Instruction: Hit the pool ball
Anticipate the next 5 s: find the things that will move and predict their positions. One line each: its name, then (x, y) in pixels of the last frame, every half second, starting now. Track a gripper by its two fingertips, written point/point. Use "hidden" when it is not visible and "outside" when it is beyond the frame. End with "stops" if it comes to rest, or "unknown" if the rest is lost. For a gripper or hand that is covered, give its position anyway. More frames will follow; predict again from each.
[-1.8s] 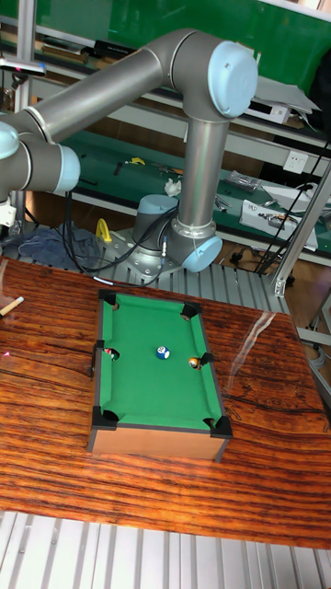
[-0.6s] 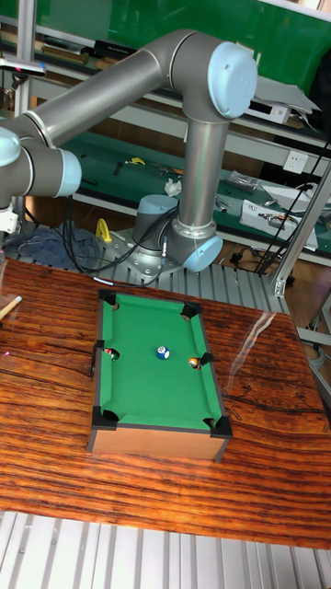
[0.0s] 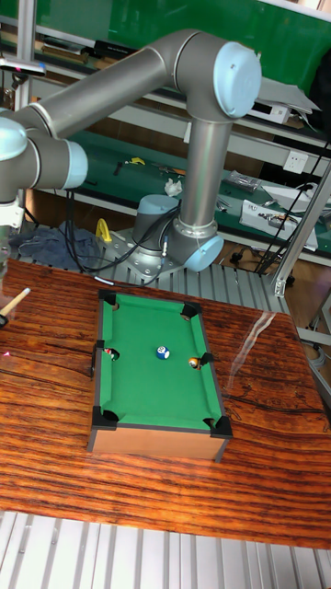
wooden pool cue with black handle: (2, 314) (3, 328) (4, 342) stops
black two-finger gripper: (0, 329)/(0, 334) (0, 334)/(0, 341) (0, 339)/(0, 348) (0, 339)/(0, 356) (0, 338)/(0, 362) (0, 340)/(0, 363) (0, 342)/(0, 365) (0, 345)/(0, 366) (0, 352)/(0, 365) (0, 357)/(0, 365) (0, 358)/(0, 365)

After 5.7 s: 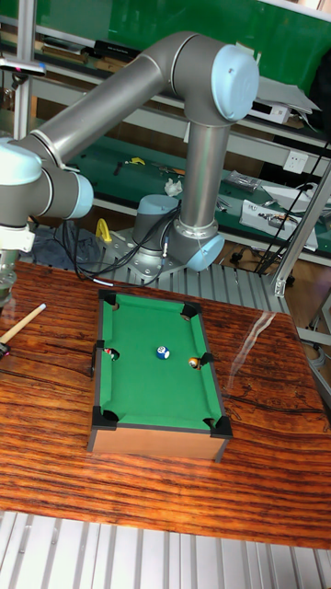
wooden pool cue with black handle: (4, 342) (4, 338) (4, 334) (4, 329) (4, 321) (8, 323) (12, 324) (15, 325) (12, 322) (10, 319) (8, 317)
black two-finger gripper: (0, 359)/(0, 366) (0, 356)/(0, 363) (0, 352)/(0, 359) (0, 347)/(0, 354) (0, 338)/(0, 345) (0, 337)/(0, 345) (0, 337)/(0, 345) (0, 336)/(0, 345) (0, 336)/(0, 344) stops

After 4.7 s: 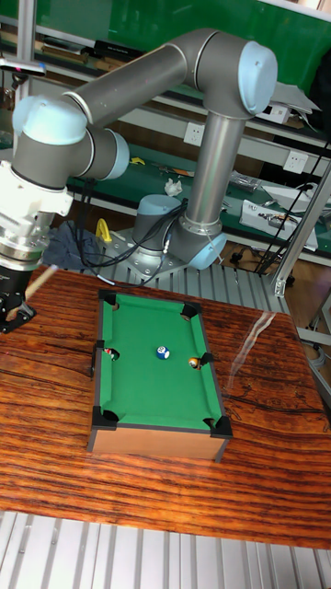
wooden pool cue with black handle: (9, 318) (8, 317) (14, 326) (22, 338) (34, 344) (48, 352) (60, 360) (67, 363) (67, 358) (65, 360) (63, 365)
black two-finger gripper: (0, 336)/(0, 342) (0, 336)/(1, 342) (3, 346)/(9, 351) (7, 357)/(20, 363) (11, 367)/(24, 373) (19, 375)/(31, 382) (29, 378)/(41, 387) (35, 378)/(47, 387) (36, 373)/(47, 382) (35, 374)/(46, 384) (33, 380)/(44, 389)

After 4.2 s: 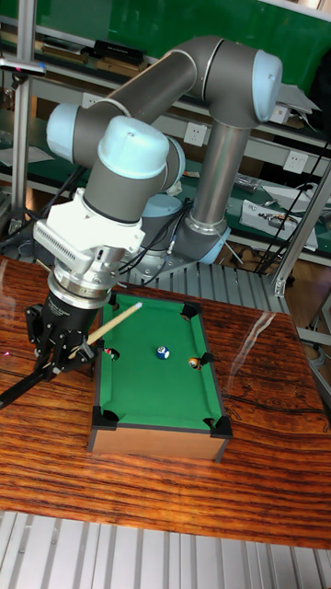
wooden pool cue with black handle: (67, 357) (65, 362) (62, 368) (61, 372) (55, 372) (54, 374) (57, 378) (53, 381) (47, 385) (49, 396) (52, 410)
black two-finger gripper: (37, 371)/(48, 380) (34, 376)/(45, 386) (32, 382)/(43, 391) (30, 386)/(41, 395) (24, 387)/(37, 397) (24, 389)/(37, 399) (28, 393)/(40, 402) (22, 397)/(34, 406) (13, 402)/(26, 411) (15, 415)/(28, 424) (19, 429)/(32, 439)

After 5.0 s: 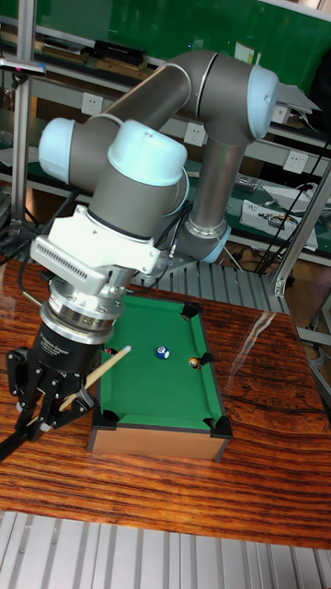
wooden pool cue with black handle: (52, 410) (59, 418) (65, 426) (70, 431) (66, 428) (62, 424) (62, 424) (67, 426) (72, 427) (75, 439) (85, 444)
black two-finger gripper: (19, 429)/(32, 439) (25, 438)/(39, 448) (31, 446)/(45, 457) (36, 452)/(50, 463) (34, 449)/(48, 459) (32, 446)/(46, 456) (34, 445)/(48, 455) (39, 447)/(53, 457) (44, 449)/(59, 458) (47, 460)/(62, 471) (56, 468)/(72, 478)

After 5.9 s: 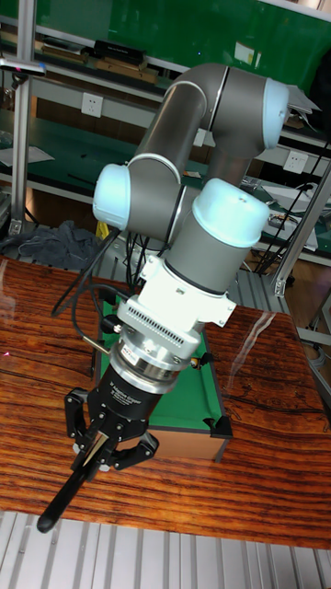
wooden pool cue with black handle: (103, 443) (108, 441) (113, 439) (116, 438) (121, 437) (128, 434) (134, 431) (139, 431) (139, 433) (139, 436) (139, 438)
black two-finger gripper: (74, 469)/(90, 480) (79, 468)/(95, 478) (84, 467)/(99, 476) (87, 467)/(103, 476) (92, 466)/(108, 475) (101, 463)/(117, 472) (110, 460)/(126, 469) (115, 460)/(131, 468) (116, 463)/(132, 472) (116, 467)/(133, 475) (116, 469)/(133, 477)

